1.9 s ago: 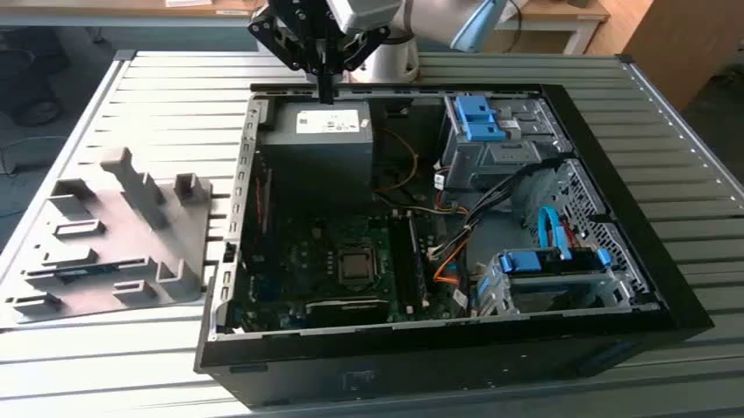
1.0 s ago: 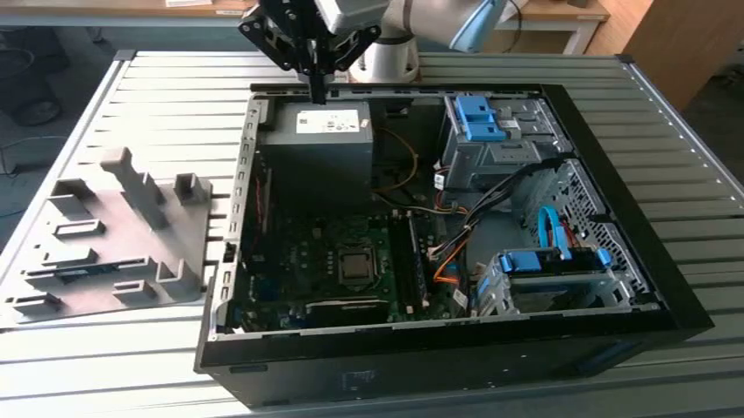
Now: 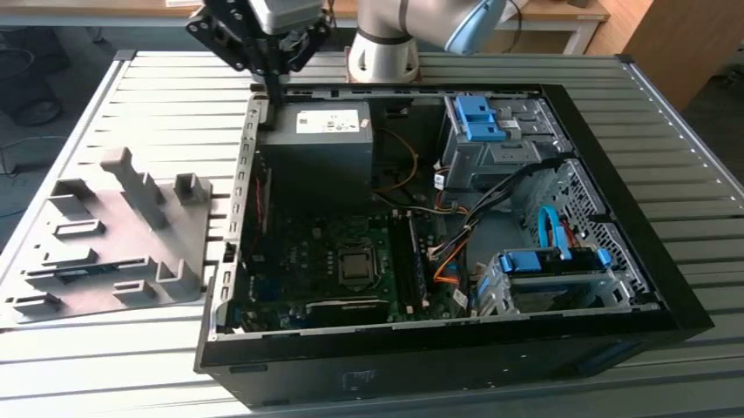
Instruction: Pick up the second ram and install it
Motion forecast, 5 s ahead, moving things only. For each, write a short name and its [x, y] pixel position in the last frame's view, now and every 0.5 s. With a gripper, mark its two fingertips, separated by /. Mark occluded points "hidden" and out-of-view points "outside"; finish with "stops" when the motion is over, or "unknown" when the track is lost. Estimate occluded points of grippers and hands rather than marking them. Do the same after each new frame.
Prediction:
gripper: [299, 106]/[299, 106] [280, 107]/[280, 107] [268, 109]/[268, 109] [258, 111]/[258, 111] [249, 115]/[249, 115] [239, 121]/[238, 121] [222, 127]/[222, 127] [198, 130]/[198, 130] [181, 131]/[181, 131] [167, 133]/[167, 133] [156, 134]/[155, 134]

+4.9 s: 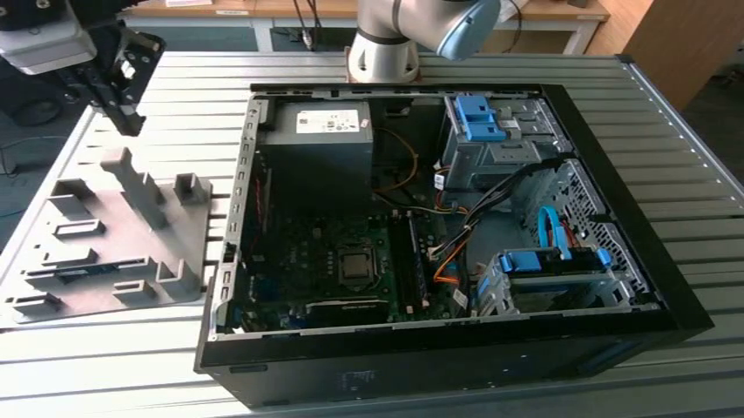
gripper: [158, 134]/[158, 134] [147, 136]/[147, 136] [138, 138]/[138, 138] [130, 140]/[130, 140] [121, 141]/[121, 141] [114, 143]/[113, 143] [105, 145]/[105, 145] [97, 147]/[97, 147] [90, 149]/[90, 149] [83, 150]/[83, 150] [76, 153]/[76, 153]

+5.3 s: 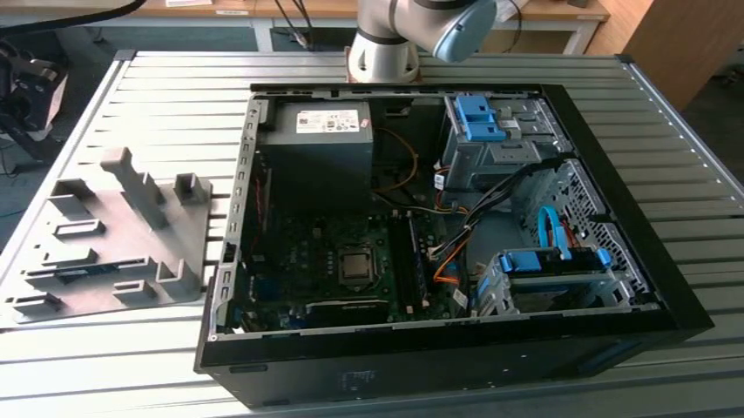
gripper: [72, 157]/[72, 157] [70, 165]/[70, 165] [66, 172]/[66, 172] [62, 177]/[62, 177] [58, 182]/[58, 182] [55, 186]/[55, 186] [54, 190]/[54, 190] [52, 193]/[52, 193] [51, 196]/[51, 196] [50, 199]/[50, 199] [49, 202]/[49, 202]

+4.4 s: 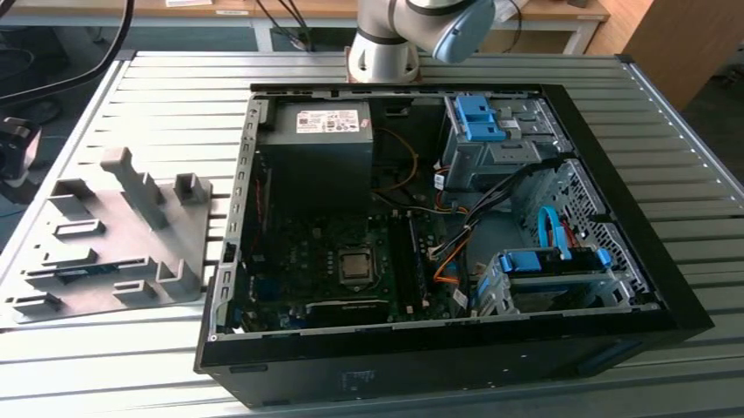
gripper: [50, 198]/[50, 198] [49, 201]/[49, 201] [49, 205]/[49, 205] [49, 210]/[49, 210] [51, 218]/[51, 218] [56, 223]/[56, 223] [57, 225]/[57, 225] [64, 229]/[64, 229] [70, 234]/[70, 234] [75, 238]/[75, 238] [79, 242]/[79, 242]

